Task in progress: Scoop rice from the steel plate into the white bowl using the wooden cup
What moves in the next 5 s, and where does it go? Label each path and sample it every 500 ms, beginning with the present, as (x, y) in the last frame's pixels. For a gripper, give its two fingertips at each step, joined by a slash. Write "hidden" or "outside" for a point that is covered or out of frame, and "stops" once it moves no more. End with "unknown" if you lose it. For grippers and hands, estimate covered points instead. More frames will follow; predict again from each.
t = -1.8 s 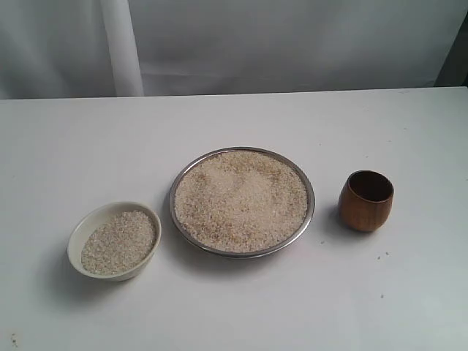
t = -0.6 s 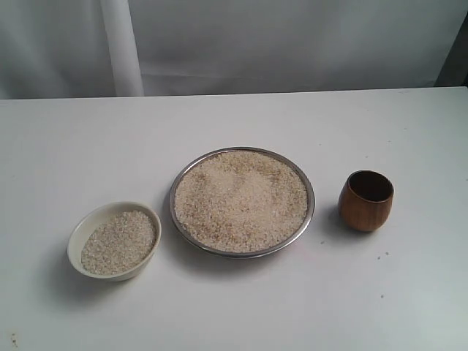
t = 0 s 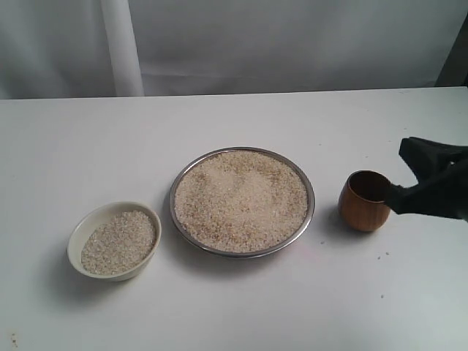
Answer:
robot's right gripper: (404, 146)/(404, 146) (374, 197)/(374, 197) (381, 224)/(381, 224) (359, 243)/(404, 225) (359, 200)/(426, 184) (341, 209)/(401, 190) (328, 208)/(384, 190) (324, 207)/(378, 192) (327, 200)/(381, 193) (330, 197)/(376, 191) (329, 198)/(371, 190)

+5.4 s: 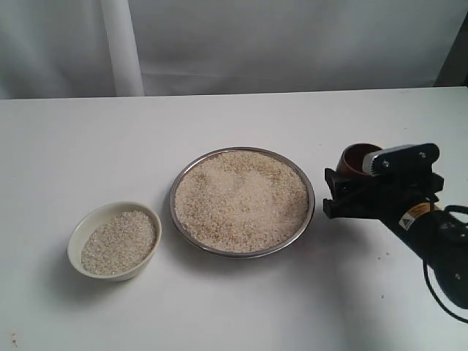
wooden cup: (362, 174) (341, 137) (289, 126) hidden hidden hidden hidden hidden (249, 194) (243, 196) (236, 198)
steel plate of rice: (242, 202) (242, 202) (242, 202) (242, 202) (242, 202) (242, 202) (242, 203) (241, 205) (235, 214) stops
robot's right gripper: (327, 174)/(370, 163) (355, 154)/(385, 110) (302, 136)/(292, 87) (305, 159)/(284, 121) (295, 160)/(273, 124) (294, 176)/(269, 142) (280, 189)/(256, 154) (273, 202)/(251, 165) (249, 221)/(235, 179) (233, 227)/(225, 184) (218, 227)/(221, 184)

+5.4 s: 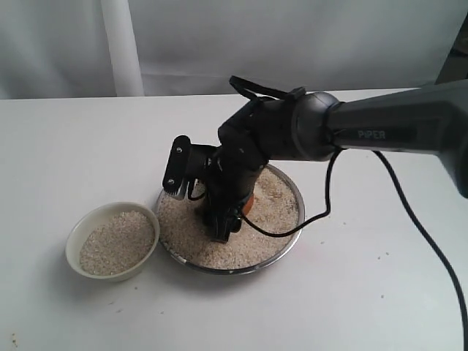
wooden cup: (230, 200) (216, 181) (213, 175) (216, 186) (202, 168) hidden (148, 186) (140, 182) (129, 171) (123, 155) (134, 149)
robot's right gripper: (217, 223)/(225, 180) (203, 203)/(223, 160) (200, 195)/(225, 154) (207, 209)/(228, 166) (177, 189)/(183, 137) (149, 212)/(134, 160) (156, 206)/(128, 162) (153, 201)/(117, 163) (145, 183)/(102, 149) (141, 164)/(93, 134) (142, 150)/(91, 122)

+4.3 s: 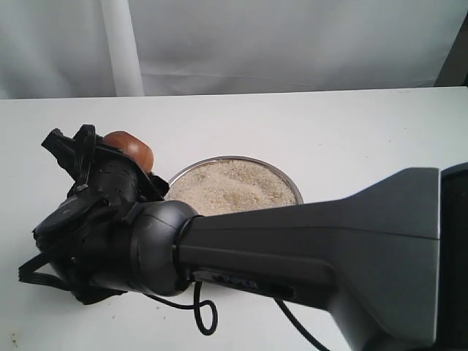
wooden cup: (126, 162) (120, 146) (156, 152) hidden (266, 159) (260, 172) (255, 185) (246, 193) (237, 198) (228, 203) (220, 199)
robot's right gripper: (144, 171)/(97, 139) (140, 153)/(89, 125) (170, 167)/(152, 117) (284, 143)/(266, 97) (288, 178)/(266, 140) (288, 194)/(266, 156) (261, 211)/(243, 171) (247, 217)/(237, 175) (225, 223)/(225, 179) (220, 226)/(225, 182) (211, 229)/(224, 186)

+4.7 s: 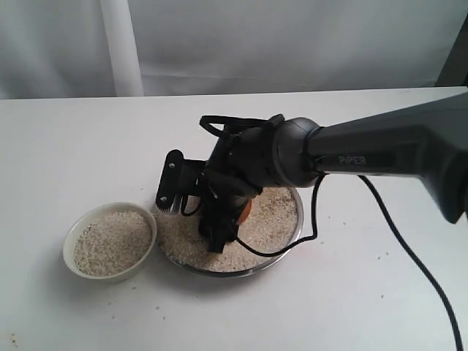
wooden cup: (226, 205) (216, 194) (206, 182) (191, 167) (174, 152) hidden hidden (126, 176) (121, 172) (115, 166) (119, 167)
robot's right gripper: (215, 229)/(223, 185) (211, 225)/(227, 184) (195, 204)/(217, 164) (186, 198)/(212, 159) (125, 187)/(137, 131) (143, 205)/(126, 155) (150, 196)/(120, 153) (140, 189)/(102, 151) (141, 183)/(98, 147) (135, 172)/(85, 141) (141, 193)/(119, 143)

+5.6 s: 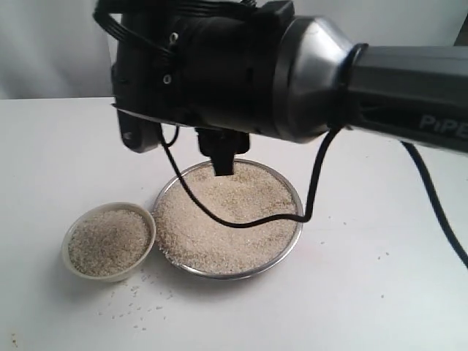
wooden cup: hidden hidden (263, 162) (253, 174) (238, 188) (225, 200) (213, 200) (204, 188) (202, 175) (196, 163) (164, 155)
robot's right gripper: (234, 130)/(228, 71) (284, 159)/(261, 119) (281, 179)/(257, 142) (270, 190)/(248, 153) (242, 207)/(228, 167) (227, 222)/(224, 178) (204, 223)/(210, 178) (189, 205)/(197, 159) (191, 198)/(200, 151) (196, 186)/(203, 136) (128, 170)/(126, 109)

